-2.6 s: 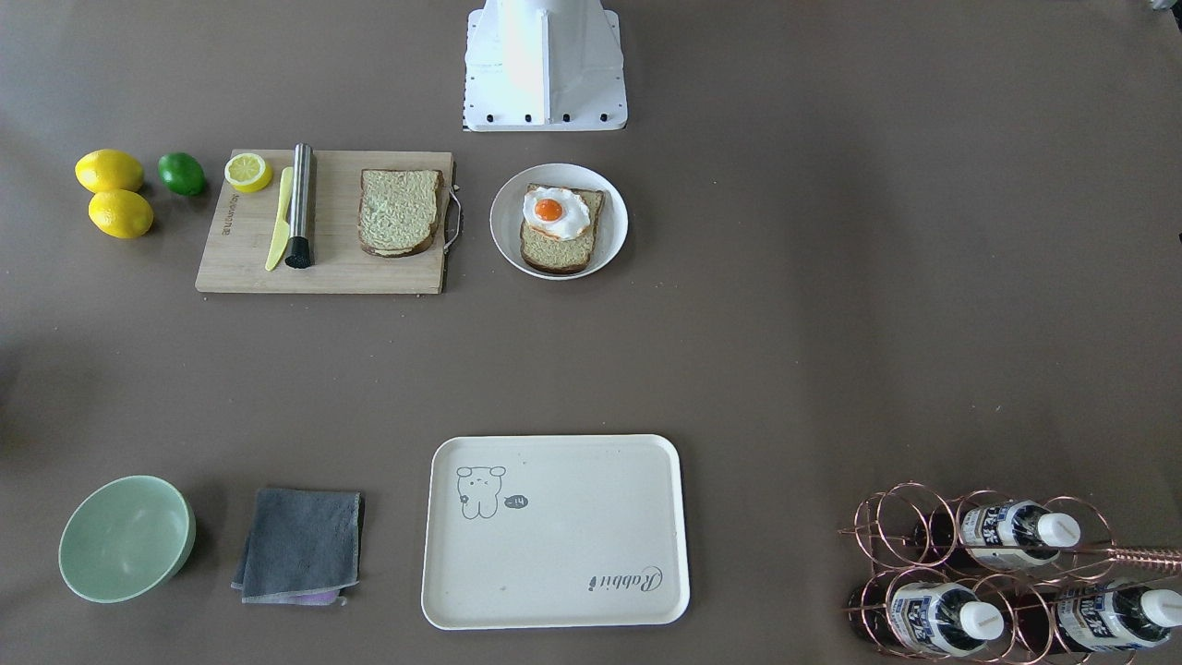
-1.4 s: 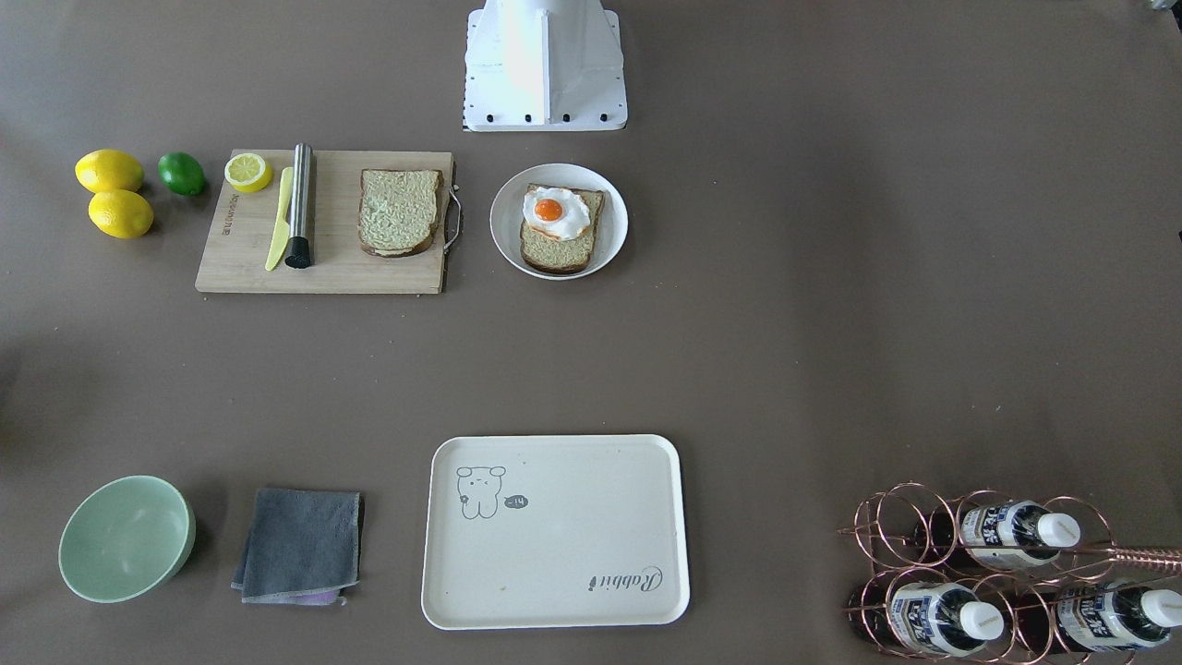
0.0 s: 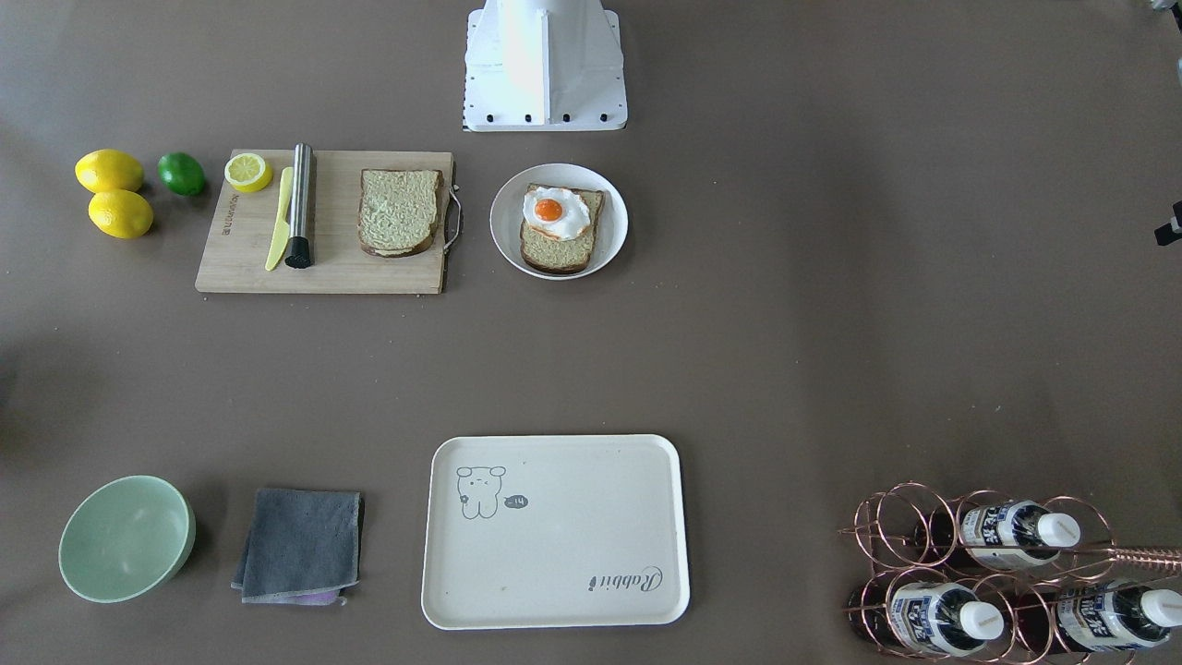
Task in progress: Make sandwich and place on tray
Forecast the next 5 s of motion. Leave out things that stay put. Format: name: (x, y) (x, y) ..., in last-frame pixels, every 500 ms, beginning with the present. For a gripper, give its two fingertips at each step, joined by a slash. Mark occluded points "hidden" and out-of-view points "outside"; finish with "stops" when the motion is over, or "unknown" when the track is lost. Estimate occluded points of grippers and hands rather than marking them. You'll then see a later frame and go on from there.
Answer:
robot's left gripper: outside/(1153, 239) outside/(1146, 245) (1153, 290)/(1088, 263) (1069, 301)/(1000, 261) (958, 326)/(890, 288) (841, 317)/(773, 293) (736, 292)/(670, 273) (691, 279)/(625, 261) stops
robot's right gripper: outside outside outside outside outside (46, 240)/outside (219, 242)/(148, 246) (313, 209)/(253, 215) (360, 188)/(308, 192) (374, 175)/(340, 179) (377, 175)/(347, 179)

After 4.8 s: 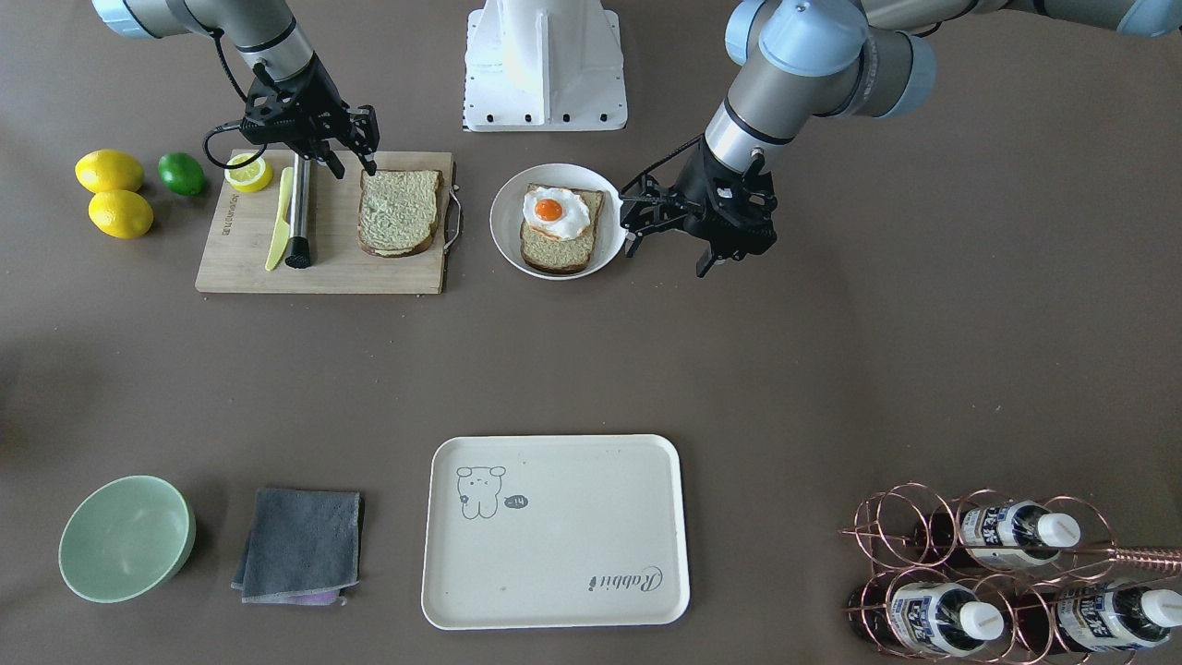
plain bread slice: (401, 211) (401, 211) (401, 211) (399, 214) (414, 213) (465, 205) (512, 198) (532, 202) (553, 206) (564, 210) (563, 214)
robot's right gripper: (375, 174)/(344, 178) (380, 178)/(350, 181) (384, 183)/(358, 186) (373, 187)/(368, 188) (372, 176)/(367, 177) (419, 163)/(416, 163) (491, 155)/(488, 156) (527, 157)/(524, 157) (543, 160)/(541, 160) (540, 170)/(537, 170) (536, 174)/(532, 174)

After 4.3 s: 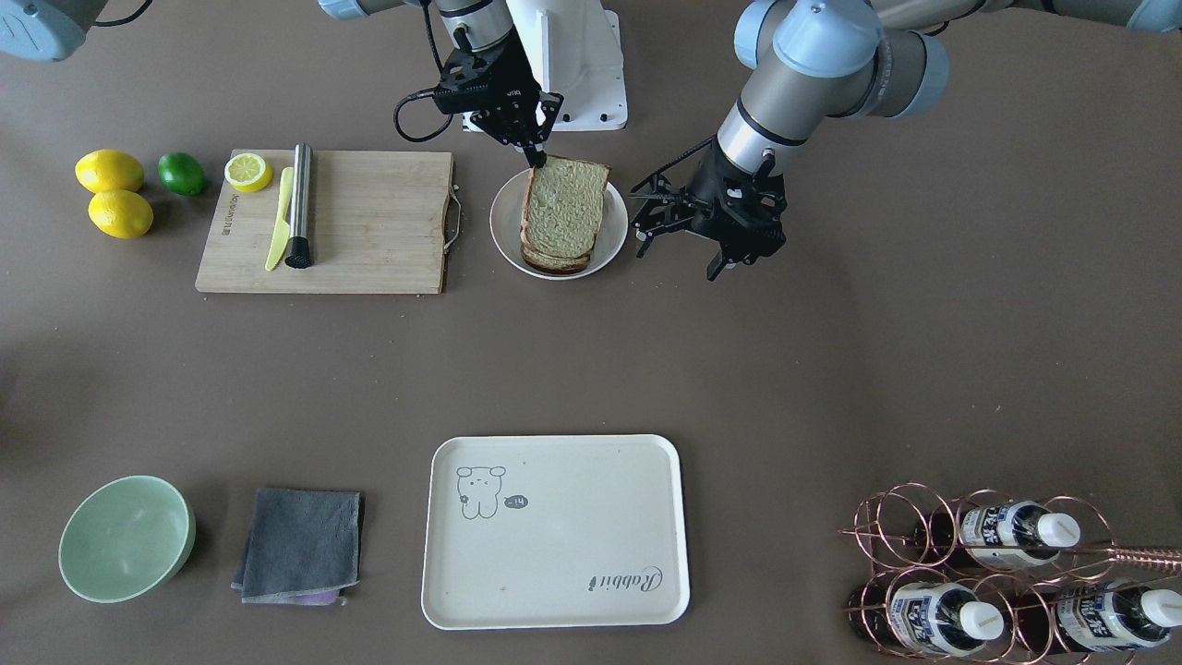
plain bread slice: (565, 209) (563, 212) (562, 216) (561, 216) (561, 216) (561, 216) (561, 216) (561, 216) (561, 216) (558, 216) (556, 246)
round white plate: (558, 222) (558, 222) (558, 222) (558, 222) (558, 222) (558, 222) (558, 222) (558, 222) (558, 222) (556, 222) (554, 251)
bread slice with egg topping: (560, 229) (560, 229) (560, 229) (560, 229) (560, 229) (560, 229) (560, 229) (560, 229) (560, 229) (557, 229) (556, 258)
robot's left gripper: (698, 282)/(632, 261) (697, 281)/(632, 260) (696, 281)/(630, 259) (694, 278)/(629, 258) (687, 268)/(624, 252) (667, 248)/(608, 238) (648, 233)/(598, 224) (632, 227)/(600, 221) (630, 233)/(603, 228) (622, 234)/(608, 231) (607, 233)/(606, 232)
robot's right gripper: (542, 165)/(539, 166) (538, 173)/(535, 173) (544, 177)/(509, 180) (489, 208)/(426, 208) (268, 278)/(189, 280) outside outside outside stops

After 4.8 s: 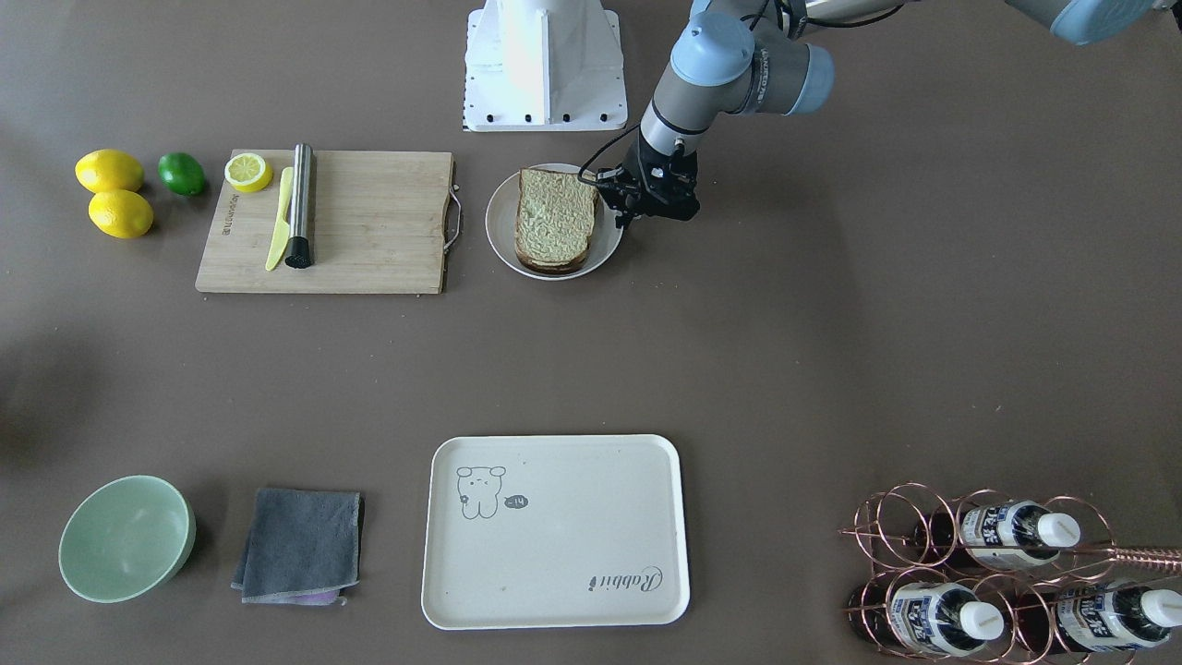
plain bread slice: (556, 216) (555, 276) (555, 337) (554, 397) (552, 440) (551, 481) (549, 523) stops
round white plate: (554, 222) (555, 281) (555, 340) (556, 399) (553, 438) (549, 475) (545, 512) stops
bread slice with egg topping: (556, 229) (556, 289) (556, 348) (556, 408) (554, 446) (551, 483) (549, 520) stops
robot's left gripper: (613, 232)/(611, 232) (607, 244)/(606, 243) (619, 303)/(617, 303) (635, 405)/(633, 405) (639, 501)/(638, 501) (620, 516)/(618, 516) (629, 522)/(604, 517) (715, 519)/(640, 503) (794, 432)/(720, 413) (976, 377)/(897, 349) outside/(1104, 303)

